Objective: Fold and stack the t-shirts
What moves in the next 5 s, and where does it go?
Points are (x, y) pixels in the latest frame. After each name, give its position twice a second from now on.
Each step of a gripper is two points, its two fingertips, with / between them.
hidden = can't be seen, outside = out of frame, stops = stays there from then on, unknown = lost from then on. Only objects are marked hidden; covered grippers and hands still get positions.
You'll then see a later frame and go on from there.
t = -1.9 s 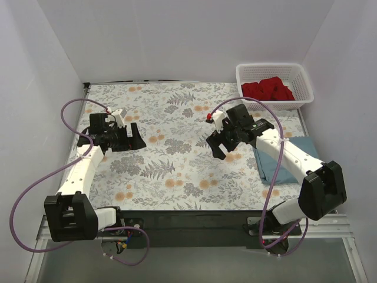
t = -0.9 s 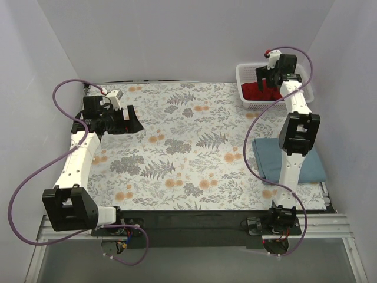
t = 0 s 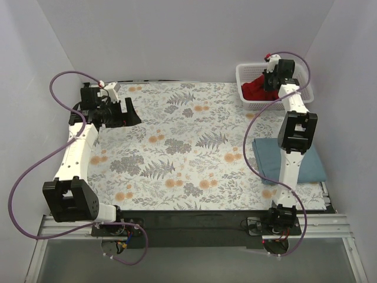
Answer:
red t-shirt: (266, 89) (213, 117) (160, 145) (159, 160) (159, 160) (158, 158) (161, 151) (163, 150) (168, 149) (170, 149) (172, 149)
robot's left gripper: (124, 123)/(141, 121) (116, 112)/(129, 108) (109, 117)/(122, 116) (116, 161)/(127, 163) (111, 178)/(124, 179) (117, 173)/(118, 173) (113, 145)/(114, 145) (115, 147)/(116, 147) (136, 173)/(139, 176) (136, 176)/(142, 184) (140, 184)/(144, 189)
robot's right gripper: (264, 85)/(264, 85) (231, 23)/(231, 23) (202, 99)/(217, 84) (206, 151)/(212, 140) (185, 181)/(188, 168) (202, 159)/(202, 159) (224, 142)/(224, 142) (225, 151)/(225, 151) (233, 144)/(233, 144) stops

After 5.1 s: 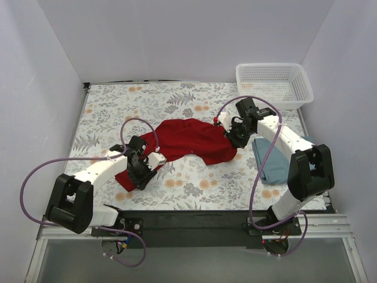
red t-shirt: (173, 149) (173, 149) (164, 148) (173, 137) (166, 117) (169, 29) (179, 99) (180, 129) stops
robot's left gripper: (140, 184)/(144, 189) (139, 183)/(140, 184) (112, 131)/(113, 132) (74, 104)/(76, 104) (91, 69)/(93, 69) outside (106, 126)/(107, 126) (120, 168)/(121, 169) (114, 161)/(114, 162) (113, 164)/(116, 168) (174, 147)/(174, 154)
robot's right gripper: (233, 147)/(233, 147) (234, 148)/(234, 148) (237, 121)/(237, 121) (255, 91)/(255, 91) (243, 50)/(243, 50) outside (238, 117)/(238, 117) (232, 167)/(232, 167) (230, 158)/(230, 158) (231, 151)/(231, 151) (231, 143)/(231, 143)

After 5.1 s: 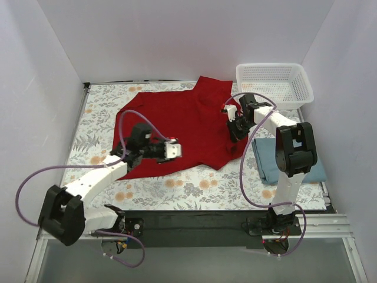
red t-shirt: (179, 131) (179, 131) (179, 131) (180, 132) (181, 137) (181, 138) (177, 142) (172, 150) stops
robot's left gripper: (179, 149)/(180, 156) (212, 168)/(211, 175) (216, 168)/(216, 171) (216, 173)/(215, 175) (199, 183)/(197, 190) (129, 147)/(133, 149) (114, 161)/(117, 162) (105, 141)/(109, 142) (128, 120)/(132, 121) (128, 116)/(132, 117) (101, 101)/(107, 101)
robot's right gripper: (231, 143)/(231, 143) (229, 146)/(229, 146) (229, 146)/(229, 146) (236, 153)/(236, 153) (246, 181)/(250, 170) (234, 157)/(238, 153) (233, 180)/(235, 176) (225, 160)/(226, 157) (223, 144)/(224, 143) (228, 143)/(230, 141) (228, 143)/(230, 141)

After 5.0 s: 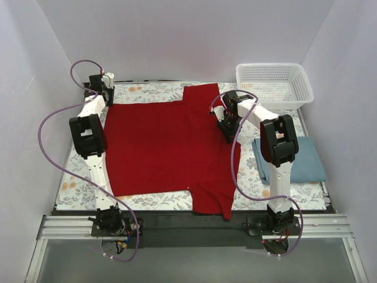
robot's left gripper: (105, 102)/(110, 102) (111, 110)/(116, 110) (111, 120)/(116, 120) (106, 137)/(110, 137) (114, 121)/(120, 122) (147, 102)/(151, 103) (110, 121)/(115, 120) (107, 121)/(111, 120) (106, 115)/(113, 114) (110, 140)/(119, 145) (115, 172)/(122, 177)
robot's right gripper: (228, 143)/(230, 141) (227, 136)/(229, 135) (225, 126)/(227, 125) (233, 145)/(234, 144) (227, 118)/(229, 116) (218, 108)/(219, 107) (214, 110)/(215, 110) (214, 97)/(214, 96) (214, 98)/(218, 89) (219, 112)/(225, 92) (244, 181)/(244, 173)

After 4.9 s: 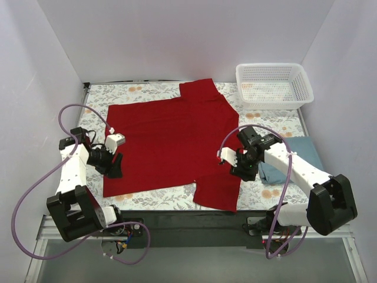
red t-shirt: (177, 146) (177, 146) (177, 146) (178, 146) (178, 146) (178, 145) (178, 139) (177, 130) (176, 129) stops
robot's left gripper: (115, 170)/(122, 176) (115, 179)/(123, 185) (115, 180)/(121, 188) (111, 188)/(115, 198) (110, 192)/(111, 193) (110, 184)/(110, 186) (108, 171)/(109, 173) (109, 158)/(109, 159) (109, 153)/(110, 154) (109, 150)/(110, 151) (109, 148)/(109, 149)
robot's right gripper: (244, 181)/(245, 172) (238, 185)/(236, 176) (237, 188)/(235, 181) (235, 183)/(235, 183) (235, 185)/(235, 185) (237, 181)/(237, 181) (237, 165)/(237, 165) (233, 144)/(233, 144) (228, 131)/(228, 131) (227, 128)/(227, 128) (225, 125)/(225, 125)

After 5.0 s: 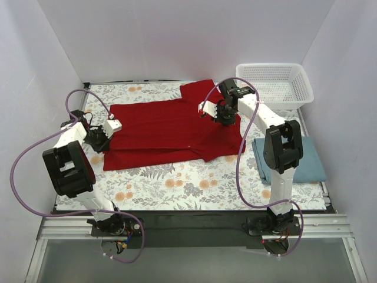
red t-shirt: (176, 127) (176, 127) (176, 127) (176, 127) (176, 127) (176, 127) (176, 127) (175, 127) (174, 132) (174, 139) (174, 141)
robot's left gripper: (109, 149)/(109, 149) (109, 149)/(110, 150) (109, 150)/(110, 150) (109, 150)/(110, 151) (91, 141)/(102, 145) (100, 158)/(112, 157) (101, 161)/(112, 158) (104, 160)/(111, 159) (104, 165)/(105, 165) (99, 163)/(104, 163) (162, 143)/(164, 153)
robot's right gripper: (225, 125)/(225, 125) (224, 124)/(224, 124) (224, 123)/(224, 123) (224, 125)/(224, 125) (233, 122)/(237, 114) (236, 144)/(243, 136) (235, 151)/(240, 146) (237, 150)/(238, 148) (237, 160)/(237, 160) (238, 173)/(242, 169) (232, 160)/(237, 157)

